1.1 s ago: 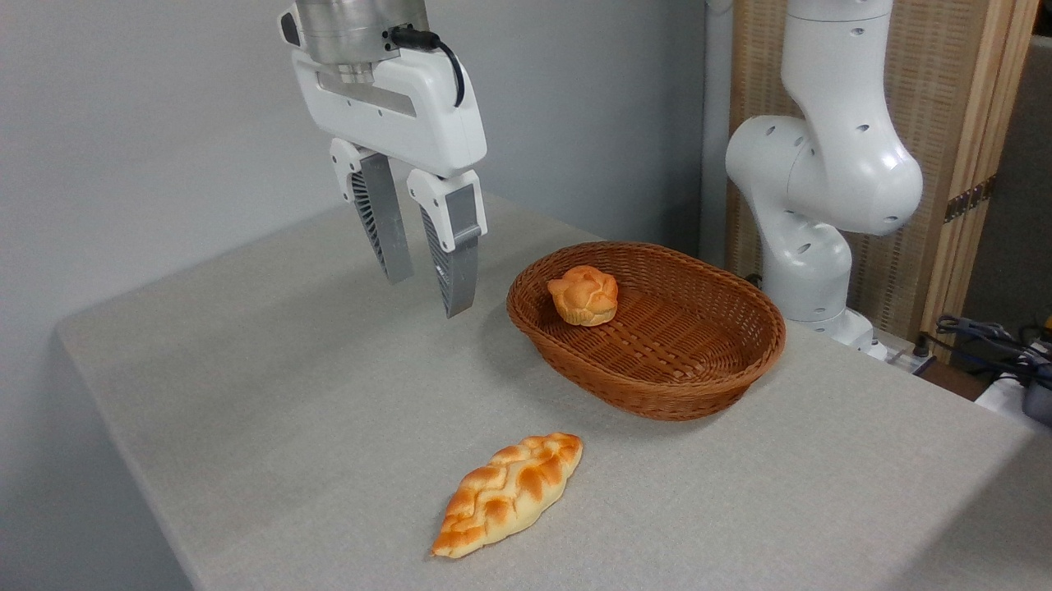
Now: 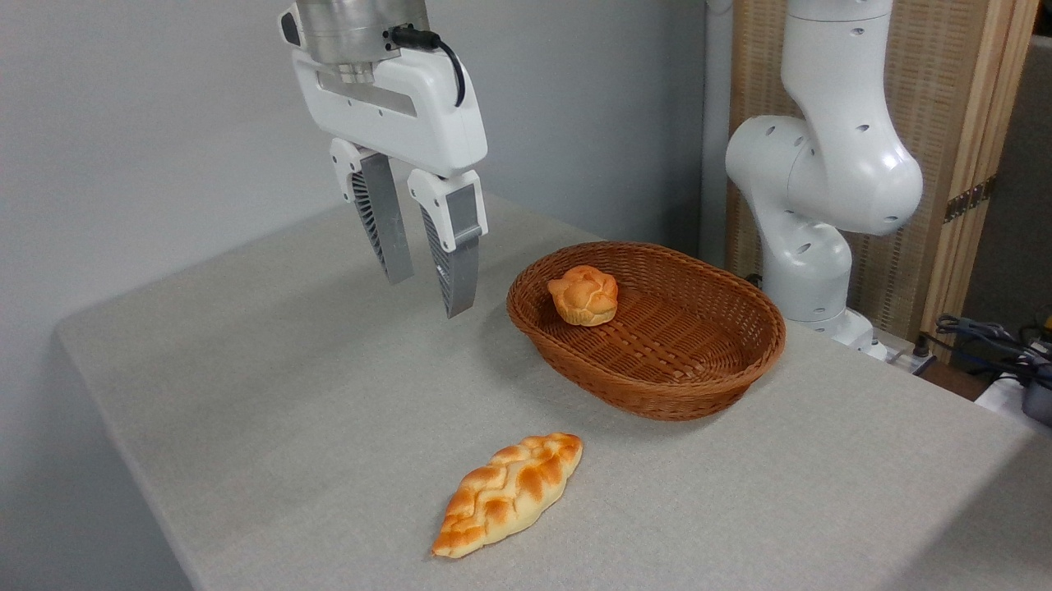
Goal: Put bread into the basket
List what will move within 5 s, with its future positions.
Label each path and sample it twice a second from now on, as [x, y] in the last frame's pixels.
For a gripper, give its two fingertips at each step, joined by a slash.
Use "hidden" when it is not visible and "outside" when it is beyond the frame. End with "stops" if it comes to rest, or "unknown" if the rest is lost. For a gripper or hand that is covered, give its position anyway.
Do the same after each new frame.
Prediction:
long braided bread: [508, 494] [508, 494] [508, 494] [508, 494] [510, 497] [515, 501] [515, 501] [511, 491] [594, 394] [661, 317] [662, 320]
robot gripper: [403, 279]/[460, 312] [431, 345]/[490, 378] [460, 410]/[519, 445] [489, 451]/[543, 483] [503, 469]/[553, 499] [508, 483]/[557, 512] [511, 484]/[556, 512] [516, 476]/[539, 491] [596, 382]/[617, 394] [658, 306]/[680, 318] [651, 304]/[684, 323]

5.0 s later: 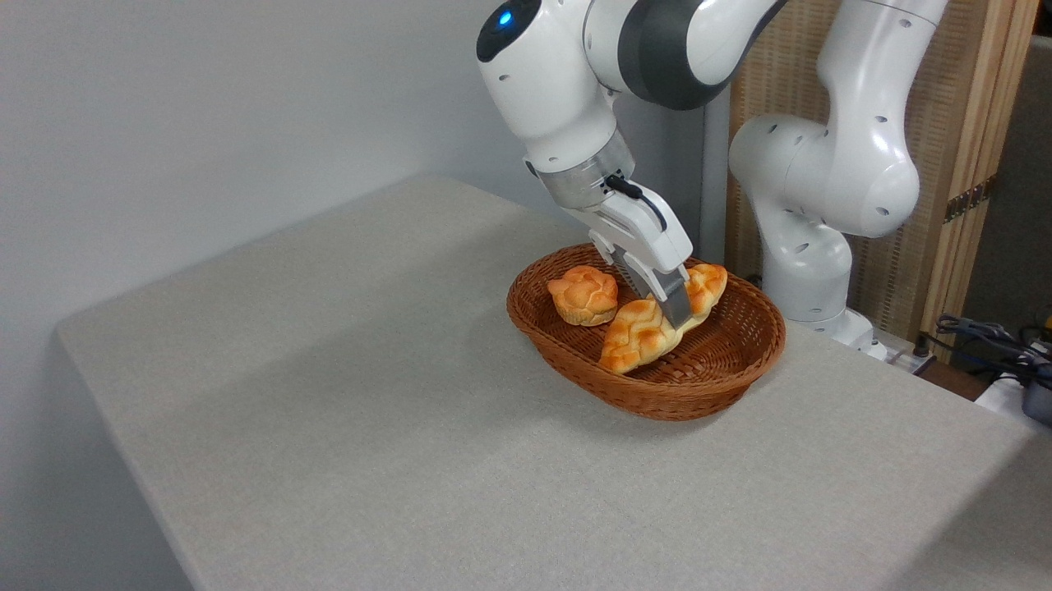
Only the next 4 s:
long braided bread: [662, 320] [676, 350] stops
robot gripper: [651, 304]/[684, 323] [636, 300]/[687, 332] [483, 254]/[537, 291] [418, 269]/[473, 312] [409, 276]/[467, 317] [404, 269]/[459, 310] [416, 276]/[472, 314] stops

